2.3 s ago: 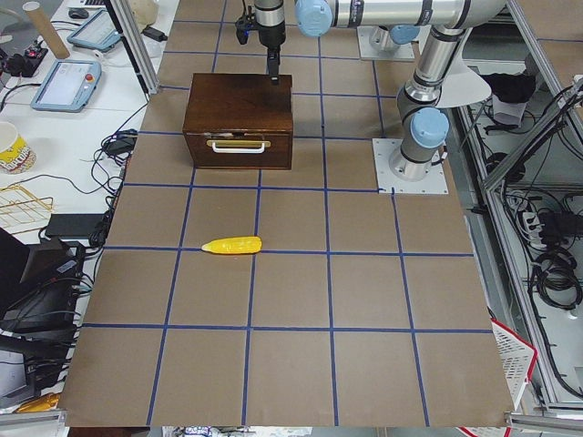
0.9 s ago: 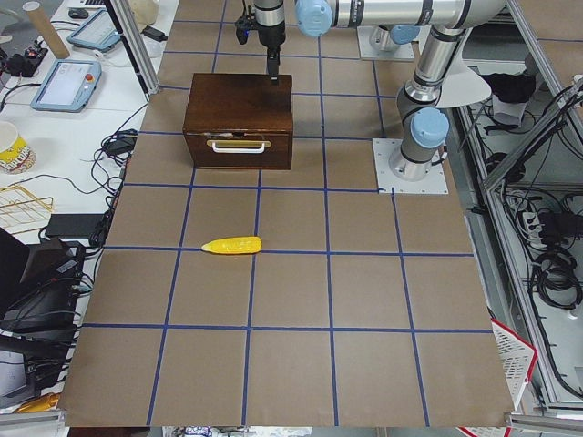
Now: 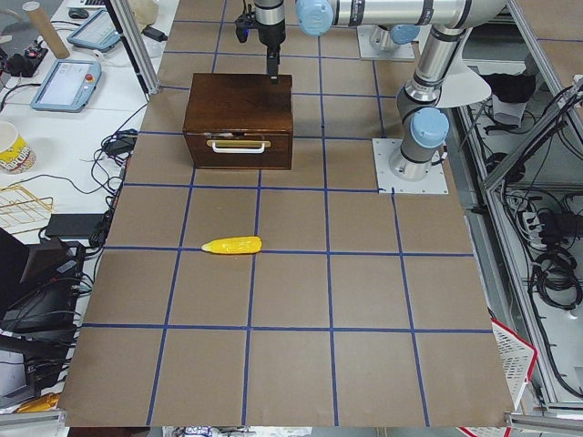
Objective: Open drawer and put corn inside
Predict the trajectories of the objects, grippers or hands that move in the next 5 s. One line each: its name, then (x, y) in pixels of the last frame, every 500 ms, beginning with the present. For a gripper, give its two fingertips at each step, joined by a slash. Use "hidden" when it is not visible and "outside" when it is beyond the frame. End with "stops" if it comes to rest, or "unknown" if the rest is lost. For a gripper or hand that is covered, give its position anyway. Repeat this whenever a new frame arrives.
robot's left gripper: (275, 84)/(277, 66) (274, 87)/(276, 70) (268, 91)/(270, 74) (267, 89)/(269, 72) (271, 83)/(273, 65) (272, 84)/(274, 66) (273, 84)/(275, 66) (272, 83)/(274, 65) (269, 86)/(270, 68) (262, 96)/(260, 76) (255, 115)/(255, 92)

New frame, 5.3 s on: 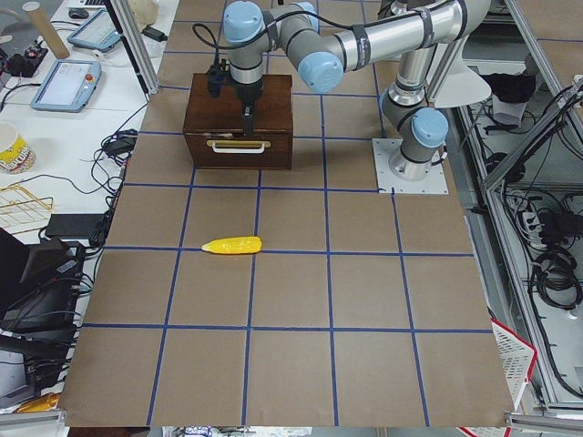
robot's left gripper: (251, 132)/(252, 108) (242, 154)/(247, 129) (239, 165)/(241, 139) (238, 171)/(239, 145) (242, 171)/(241, 145) (244, 171)/(242, 145) (244, 172)/(243, 146) (246, 173)/(244, 148) (246, 174)/(245, 149) (245, 176)/(244, 151) (242, 178)/(241, 153)

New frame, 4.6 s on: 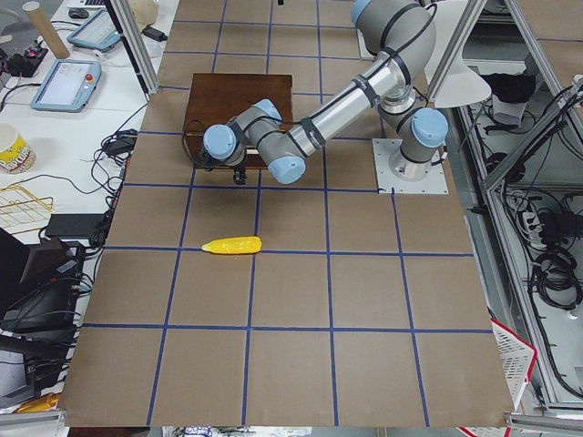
wooden drawer with white handle: (239, 143) (239, 143) (239, 144) (239, 145) (238, 147) (238, 149) (238, 152) (237, 154) (237, 155) stops
robot's left gripper: (244, 176)/(243, 151) (241, 179)/(241, 154) (239, 182)/(239, 156) (239, 185)/(239, 160) (238, 190)/(237, 165) (238, 195)/(238, 170) (237, 197)/(236, 171) (238, 202)/(237, 176) (235, 205)/(235, 179) (233, 209)/(233, 183) (233, 211)/(233, 185)

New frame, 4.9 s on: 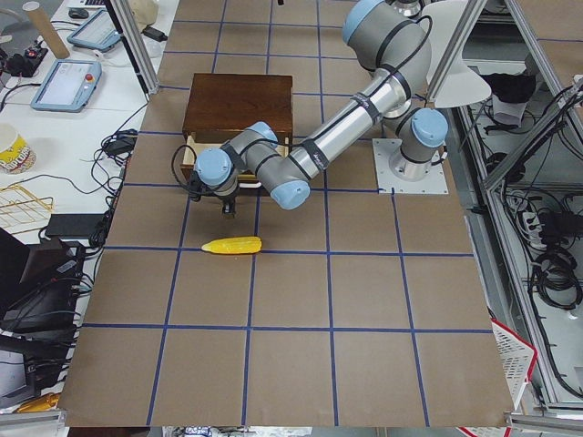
yellow corn cob: (233, 245) (233, 245) (233, 245) (233, 245) (233, 245) (233, 245) (233, 245) (230, 243) (226, 241) (221, 238) (223, 211)
robot's left gripper: (232, 211)/(233, 185) (235, 215)/(234, 189) (233, 214)/(233, 187) (228, 219)/(228, 192) (233, 237)/(233, 209) (234, 249)/(234, 222) (236, 258)/(236, 233) (237, 257)/(235, 234) (234, 251)/(233, 239) (224, 244)/(224, 232) (220, 206)/(220, 198)

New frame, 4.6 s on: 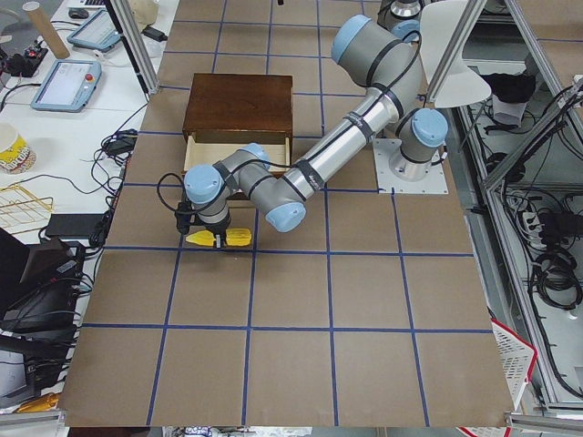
yellow corn cob: (220, 238) (223, 206) (226, 175) (228, 148) (231, 153) (234, 158) (235, 160) stops
robot's left gripper: (223, 242)/(223, 230) (220, 199)/(221, 192) (222, 159)/(223, 152) (232, 154)/(232, 147) (235, 158)/(235, 152) (238, 163)/(237, 156) (239, 165)/(238, 155) (237, 163)/(236, 139) (235, 149)/(235, 125) (239, 110)/(242, 89) (255, 85)/(259, 66)

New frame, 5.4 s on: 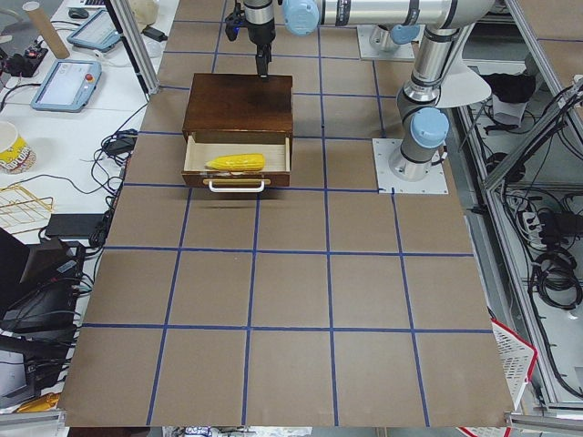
robot's left gripper: (264, 82)/(267, 63) (275, 84)/(277, 65) stops

